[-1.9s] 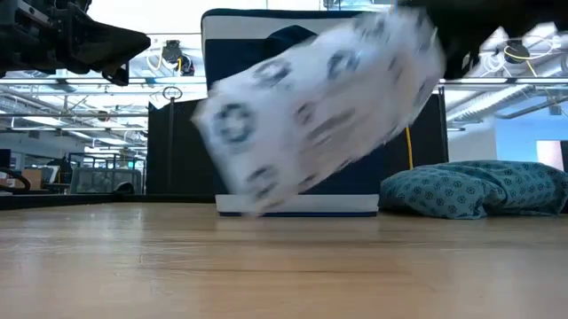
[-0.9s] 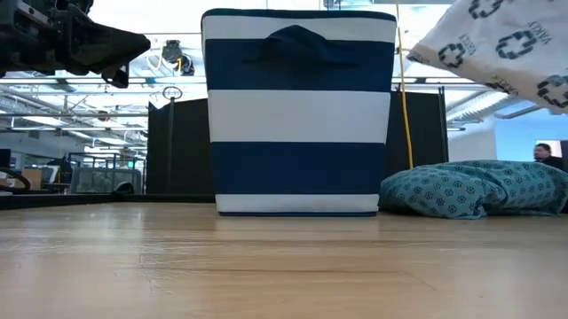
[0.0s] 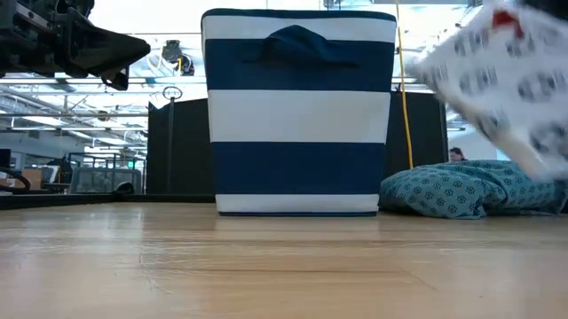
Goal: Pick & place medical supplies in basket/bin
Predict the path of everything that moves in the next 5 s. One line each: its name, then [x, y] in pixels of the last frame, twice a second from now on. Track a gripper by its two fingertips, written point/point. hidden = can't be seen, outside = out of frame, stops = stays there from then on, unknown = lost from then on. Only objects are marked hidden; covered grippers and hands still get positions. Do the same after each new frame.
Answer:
robot's left gripper: [147, 46]/[144, 43] [148, 46]/[144, 43] [148, 45]/[145, 42] [148, 46]/[145, 43] [148, 48]/[144, 46] [148, 51]/[144, 49] [148, 50]/[144, 48] [150, 52]/[146, 50] [141, 24]/[141, 24] [130, 35]/[130, 35] [120, 52]/[120, 52]
robot's right gripper: [505, 9]/[505, 9] outside outside outside [273, 84]/[273, 84] [268, 119]/[268, 120] [295, 47]/[300, 54] outside outside [451, 24]/[451, 24] [456, 41]/[456, 41]

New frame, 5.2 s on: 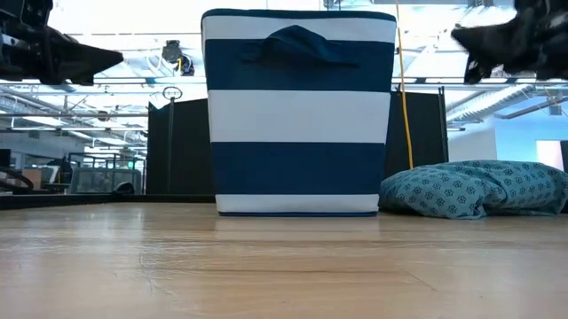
robot's left gripper: [120, 56]/[119, 56] [120, 68]/[120, 68] [122, 73]/[122, 73] [129, 112]/[129, 112] [138, 92]/[138, 92] [142, 69]/[142, 69] [128, 73]/[128, 73] [128, 76]/[128, 75] [130, 79]/[130, 79] stops
robot's right gripper: [454, 50]/[454, 50] [446, 77]/[446, 77] [441, 83]/[441, 83] [442, 88]/[442, 88] [448, 73]/[448, 73] [448, 63]/[448, 63] stops

